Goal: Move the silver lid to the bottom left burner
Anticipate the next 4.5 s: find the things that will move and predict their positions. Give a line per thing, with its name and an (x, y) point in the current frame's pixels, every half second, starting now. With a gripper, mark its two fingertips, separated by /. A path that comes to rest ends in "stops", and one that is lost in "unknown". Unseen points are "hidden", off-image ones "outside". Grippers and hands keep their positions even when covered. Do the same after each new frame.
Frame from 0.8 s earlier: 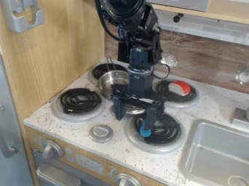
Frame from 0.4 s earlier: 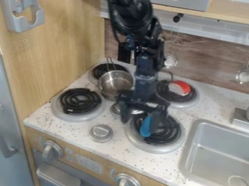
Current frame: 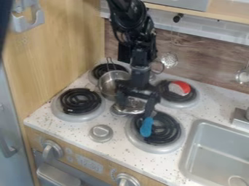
silver lid: (131, 106) (131, 106) (131, 106) (132, 101) (120, 95) (95, 95) (75, 97) (74, 100) (75, 104) (80, 113)
black robot gripper: (121, 110)/(146, 118) (122, 108)/(141, 114) (124, 105)/(136, 109) (127, 98)/(136, 100) (115, 90)/(124, 92) (89, 89)/(98, 92) (68, 91)/(77, 95) (67, 94)/(77, 98) (70, 99)/(81, 103) (67, 78)/(91, 84)

